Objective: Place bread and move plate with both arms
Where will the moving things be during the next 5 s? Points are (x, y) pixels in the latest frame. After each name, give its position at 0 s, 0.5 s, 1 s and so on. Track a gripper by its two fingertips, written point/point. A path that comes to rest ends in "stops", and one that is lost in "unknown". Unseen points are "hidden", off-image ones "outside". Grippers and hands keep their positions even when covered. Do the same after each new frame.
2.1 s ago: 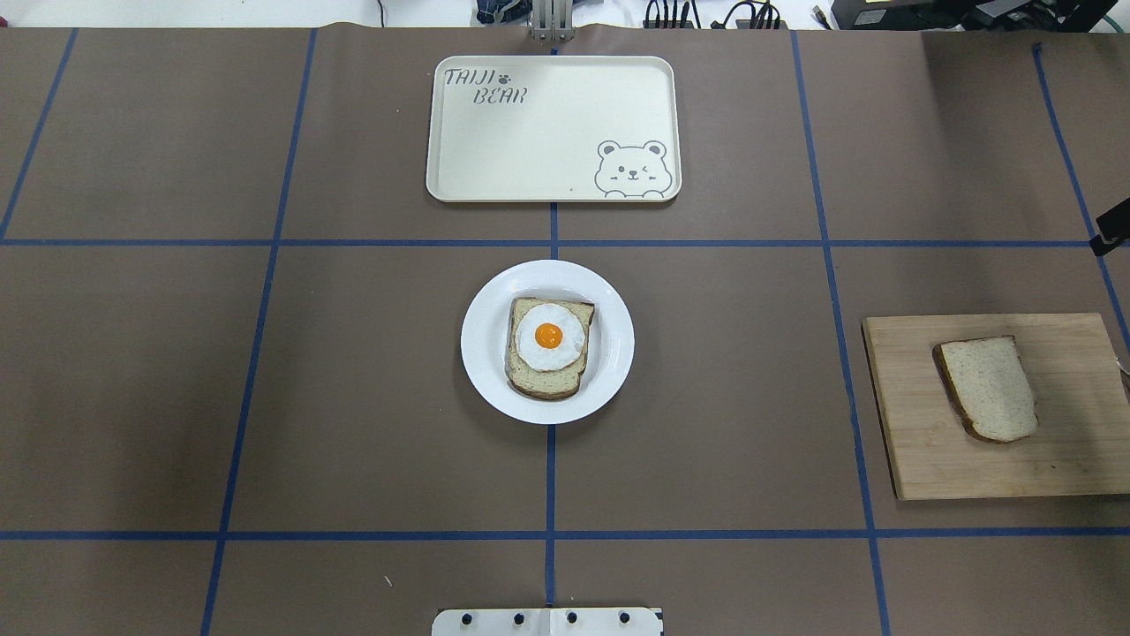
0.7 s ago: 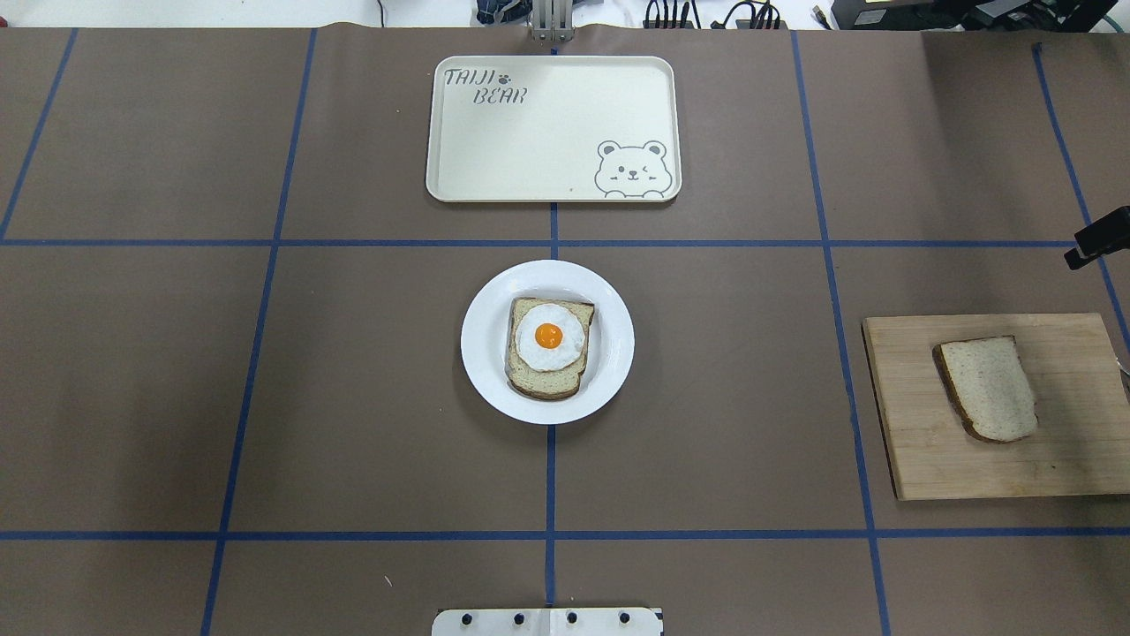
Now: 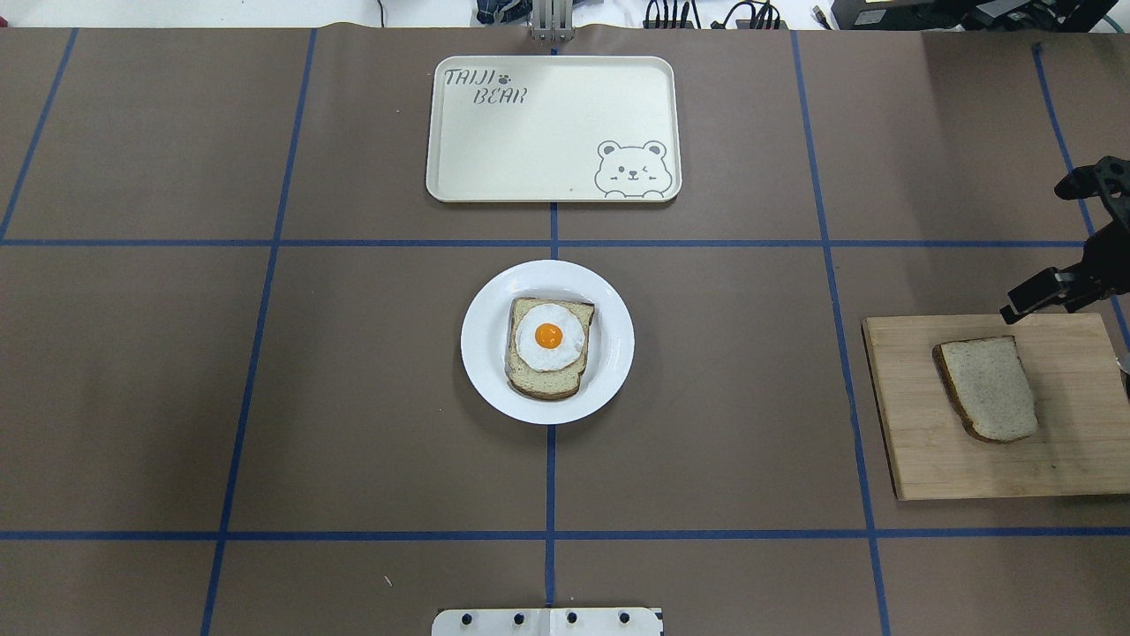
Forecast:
plain bread slice: (987, 389) (987, 389) (987, 389) (978, 394) (965, 397) (964, 397) (964, 397) (964, 398) (964, 398) (964, 399) (880, 355)
robot's right gripper: (1009, 314)/(1067, 304) (996, 344)/(1048, 336) (981, 354)/(1031, 347) (987, 358)/(1002, 357) (984, 358)/(984, 358) (977, 353)/(977, 353) (977, 346)/(989, 347) (975, 354)/(987, 354) (974, 359)/(986, 359) (981, 362)/(982, 362) (977, 346)/(978, 346)

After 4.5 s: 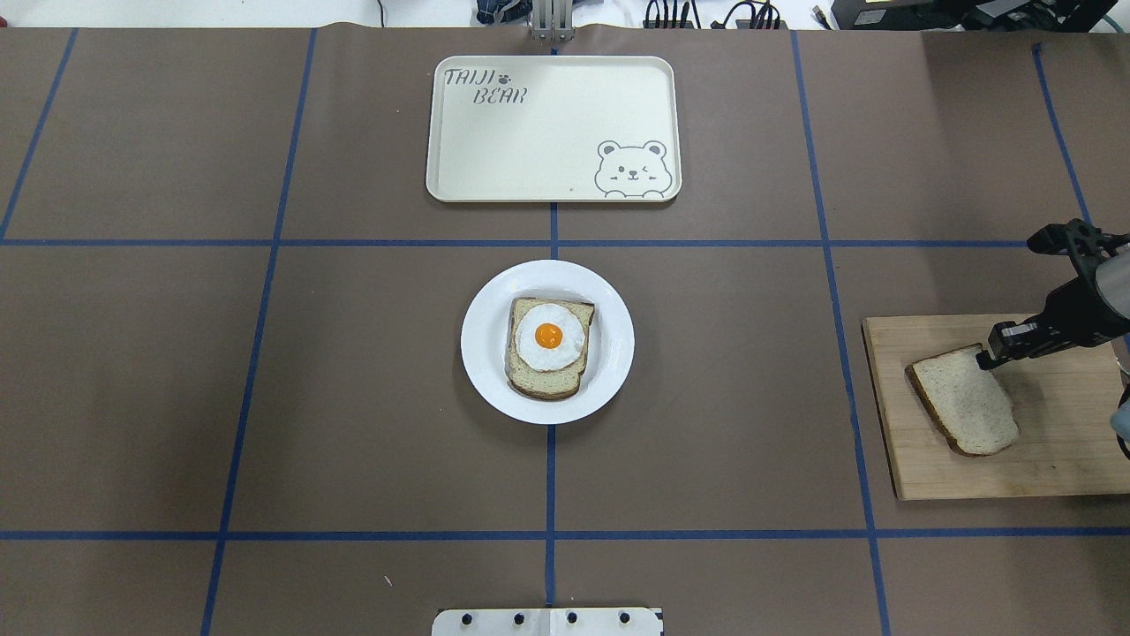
plain bread slice: (964, 399) (877, 353) (789, 308) (656, 293) (572, 319) (542, 348) stops
robot's left gripper: outside outside outside outside outside outside outside (147, 245)/(201, 231) (340, 299)/(384, 284) (406, 321)/(442, 298) (454, 342)/(481, 320)
robot's right gripper: (981, 362)/(982, 362) (976, 344)/(977, 344) (877, 262)/(878, 262) (688, 251)/(690, 252) (593, 295)/(594, 296) (585, 317)/(586, 318) (586, 315)/(590, 318) (598, 289)/(634, 313) (712, 240)/(766, 265) (836, 217)/(889, 232) (925, 219)/(978, 223)

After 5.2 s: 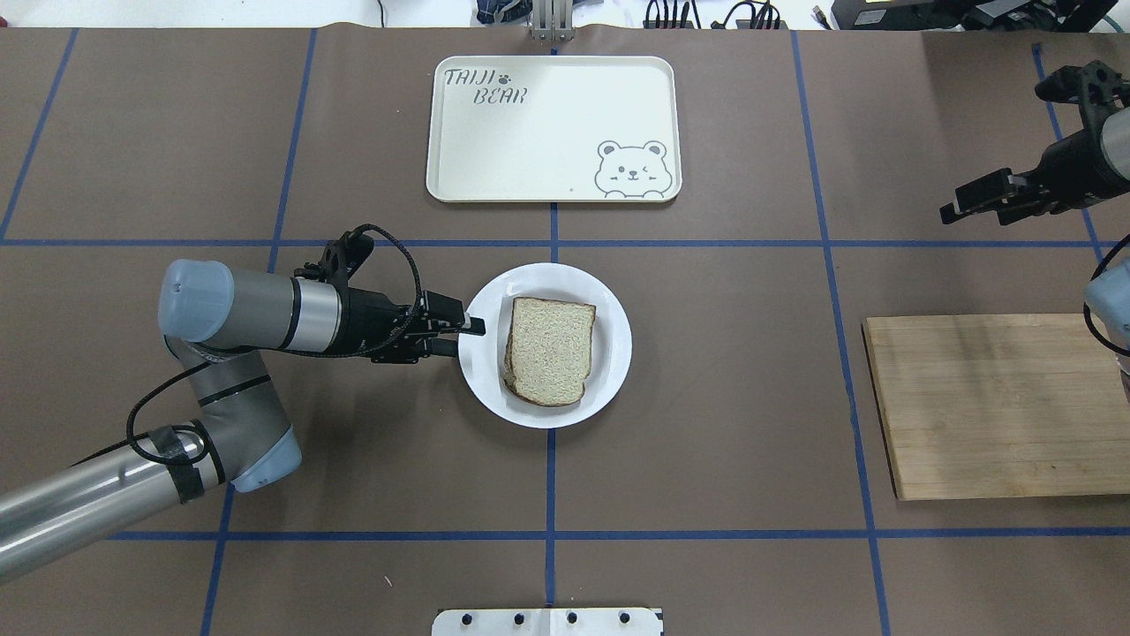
plain bread slice: (551, 350) (551, 350) (560, 329) (571, 306) (582, 274) (597, 172) (550, 116) (514, 96) stops
white round plate: (544, 345) (544, 345) (552, 325) (561, 303) (572, 272) (587, 176) (535, 123) (498, 104) (502, 112) stops
bread slice with egg topping: (546, 352) (546, 352) (554, 332) (563, 310) (573, 279) (588, 183) (538, 130) (502, 110) (505, 116) stops
fried egg: hidden hidden hidden hidden hidden (588, 155) (537, 123) (502, 103) (504, 109) stops
robot's left gripper: (461, 350)/(486, 329) (473, 360)/(496, 341) (484, 372)/(504, 356) (502, 367)/(504, 366) (523, 312)/(524, 310) (552, 229)/(553, 226) (519, 168)/(519, 166) (489, 153)/(490, 150) (500, 177)/(505, 146) (431, 217)/(443, 157) (214, 202)/(247, 160)
robot's right gripper: (943, 217)/(996, 218) (953, 216)/(1007, 216) (954, 217)/(1008, 217) (955, 220)/(1009, 220) (978, 218)/(1031, 220) (1003, 221)/(1057, 225) (1016, 229)/(1070, 234) (1017, 229)/(1071, 233) (1021, 226)/(1075, 231) (1024, 221)/(1083, 227) (1050, 207)/(1116, 209)

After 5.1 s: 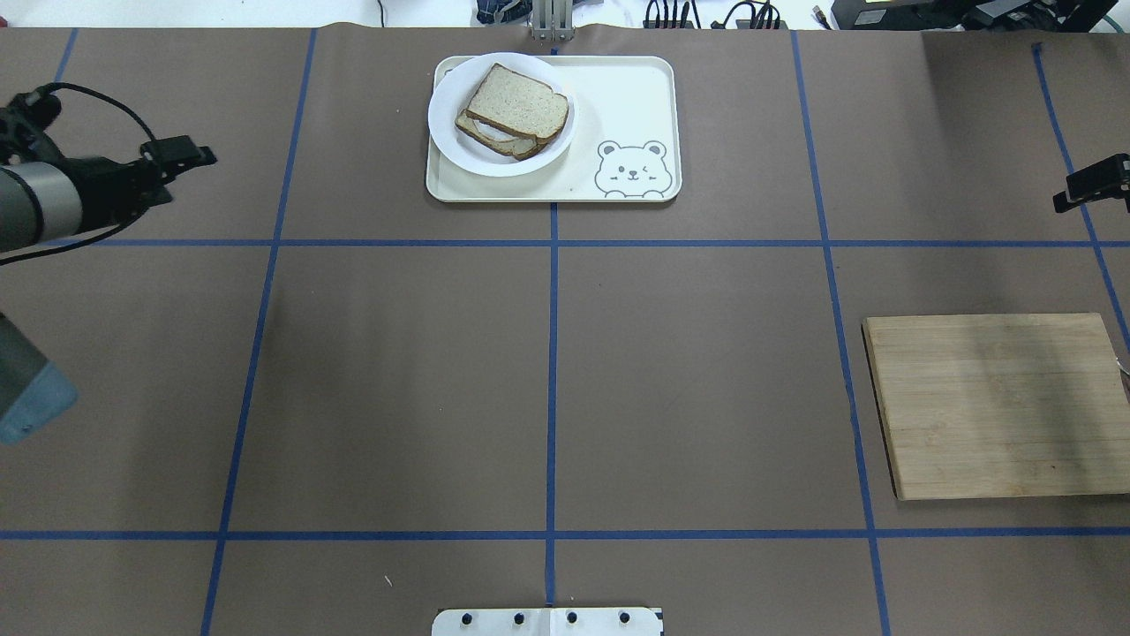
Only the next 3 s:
robot's left gripper: (178, 198)/(217, 161) outside/(21, 179) outside outside outside outside outside
robot's right gripper: (1056, 206)/(1123, 206) (1066, 205)/outside (1068, 185)/outside (1092, 183)/outside outside outside (1126, 180)/outside

